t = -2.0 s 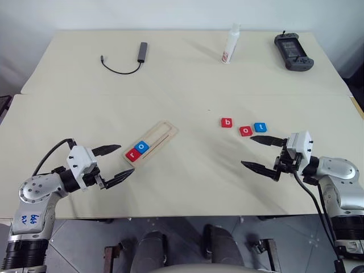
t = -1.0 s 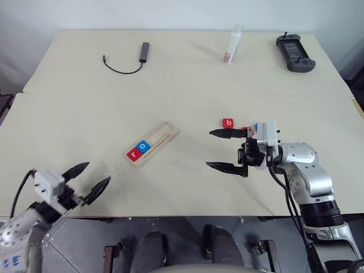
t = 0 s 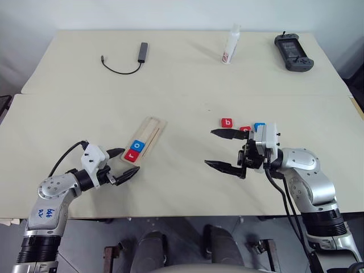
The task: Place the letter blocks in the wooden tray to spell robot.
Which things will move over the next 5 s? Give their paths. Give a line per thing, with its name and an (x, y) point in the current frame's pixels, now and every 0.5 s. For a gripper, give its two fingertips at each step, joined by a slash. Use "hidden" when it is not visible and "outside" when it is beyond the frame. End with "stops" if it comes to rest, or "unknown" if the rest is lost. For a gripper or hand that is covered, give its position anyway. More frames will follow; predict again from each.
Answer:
wooden tray: (144, 141) (145, 141) (146, 142) (161, 145) (184, 150) (206, 155) (211, 156) (211, 156) (211, 156) (209, 156) (208, 156)
red letter r block: (131, 155) (132, 155) (133, 154) (146, 154) (165, 154) (184, 154) (188, 154) (188, 154) (187, 154) stops
blue letter o block: (137, 146) (138, 146) (140, 146) (154, 146) (175, 150) (197, 153) (201, 154) (201, 154) (200, 154) stops
left gripper: (125, 150)/(140, 167) (125, 151)/(143, 166) (126, 151)/(144, 163) (136, 150)/(151, 163) (152, 147)/(161, 166) (168, 144)/(171, 168) (146, 145)/(154, 169) (144, 146)/(158, 168) (148, 144)/(163, 166) (152, 145)/(165, 168) (155, 145)/(168, 169)
right gripper: (210, 131)/(204, 161) (210, 133)/(204, 161) (209, 131)/(204, 160) (227, 136)/(218, 163) (258, 147)/(243, 169) (288, 157)/(268, 175) (307, 159)/(283, 172) (274, 115)/(255, 128) (264, 118)/(245, 130) (249, 117)/(235, 126) (234, 116)/(225, 122)

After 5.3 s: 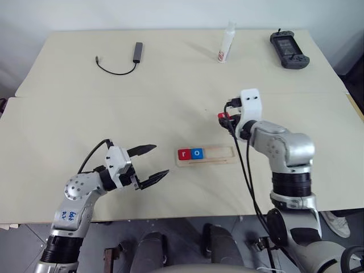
red letter b block: (224, 117) (254, 150) (263, 161) (266, 163) (250, 160) (229, 157) (212, 154) (212, 154) (210, 153) stops
red letter o block: hidden (241, 130) (243, 131) (247, 132) hidden hidden hidden (245, 131) hidden (249, 133) (247, 132)
blue letter t block: hidden (255, 125) (257, 126) (261, 128) stops
left gripper: (157, 146)/(169, 170) (166, 144)/(174, 169) (165, 145)/(173, 170) (166, 149)/(172, 177) (164, 151)/(171, 179) (161, 153)/(170, 180) (158, 153)/(168, 181) (158, 152)/(169, 179) (159, 151)/(169, 178) (160, 150)/(170, 178) (162, 145)/(171, 171)
right gripper: (225, 115)/(219, 120) (256, 148)/(249, 152) (271, 149)/(256, 165) (269, 151)/(262, 172) (250, 150)/(247, 170) (228, 148)/(228, 165) (210, 144)/(212, 162) (218, 148)/(219, 159) (218, 152)/(218, 154) (233, 148)/(231, 153) (303, 156)/(281, 166)

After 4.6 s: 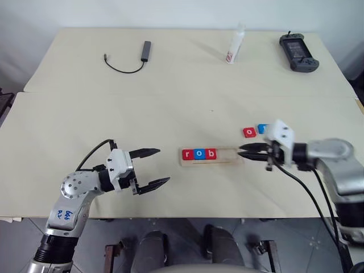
red letter o block: (249, 133) (247, 131) (245, 131) (246, 131) (245, 131) (247, 130) (246, 131) (242, 135) (238, 139) (237, 140) (240, 137)
left gripper: (160, 150)/(170, 177) (163, 143)/(171, 169) (161, 143)/(171, 168) (158, 147)/(170, 172) stops
right gripper: (239, 147)/(237, 153) (318, 158)/(292, 169) (300, 130)/(277, 140) (277, 118)/(257, 127) (268, 119)/(249, 128) (257, 123)/(244, 131) (246, 129)/(237, 135) (242, 133)/(234, 137) (240, 134)/(234, 140) (241, 133)/(230, 142) (241, 133)/(233, 139)

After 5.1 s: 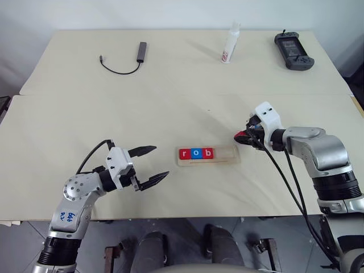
red letter o block: (241, 136) (250, 136) (254, 149) (257, 160) (258, 160) (246, 144) (222, 150) (219, 152) (217, 152) stops
left gripper: (156, 147)/(169, 172) (160, 144)/(172, 170) (164, 145)/(174, 171) (167, 146)/(175, 173) (165, 148)/(172, 175) (161, 147)/(170, 174) (161, 150)/(171, 176) (161, 149)/(171, 176) (161, 149)/(171, 176) (161, 148)/(171, 175) (163, 146)/(173, 173)
right gripper: (241, 134)/(234, 138) (250, 134)/(244, 139) (264, 138)/(253, 151) (269, 143)/(258, 165) (257, 151)/(257, 167) (243, 138)/(243, 150) (220, 143)/(220, 156) (218, 146)/(218, 157) (219, 148)/(219, 155) (220, 151)/(220, 154) (234, 141)/(233, 150)

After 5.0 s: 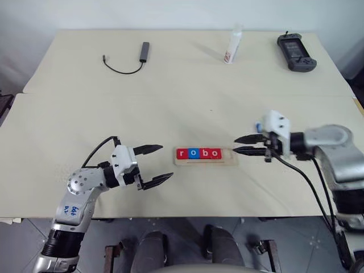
blue letter t block: (262, 128) (262, 128) (260, 128) (260, 133) (258, 145) (256, 157) (258, 162) (258, 162) (258, 160) (242, 158) (226, 155)
left gripper: (163, 146)/(173, 173) (162, 144)/(173, 170) (162, 142)/(172, 167) (163, 142)/(173, 167) (166, 142)/(176, 168) (169, 142)/(178, 168) (172, 142)/(180, 168) (168, 146)/(177, 173) (167, 146)/(177, 173) stops
right gripper: (234, 141)/(233, 150) (266, 134)/(253, 144) (287, 129)/(266, 137) (280, 130)/(259, 136) (270, 142)/(255, 146) (259, 153)/(250, 157) (271, 145)/(247, 149) (268, 148)/(263, 171) (257, 154)/(255, 166) (240, 150)/(239, 165) (222, 146)/(224, 163)

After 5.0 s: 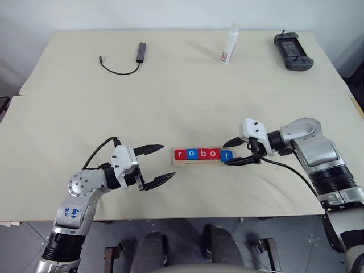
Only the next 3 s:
left gripper: (164, 146)/(175, 173) (164, 145)/(175, 172) (164, 144)/(176, 171) (164, 144)/(176, 170) (162, 144)/(173, 170) (156, 145)/(167, 171) (151, 146)/(162, 173)
right gripper: (222, 146)/(224, 163) (227, 158)/(228, 167) (226, 164)/(226, 166) (226, 154)/(226, 156) (229, 150)/(229, 154) (239, 147)/(237, 158) (250, 143)/(246, 161)

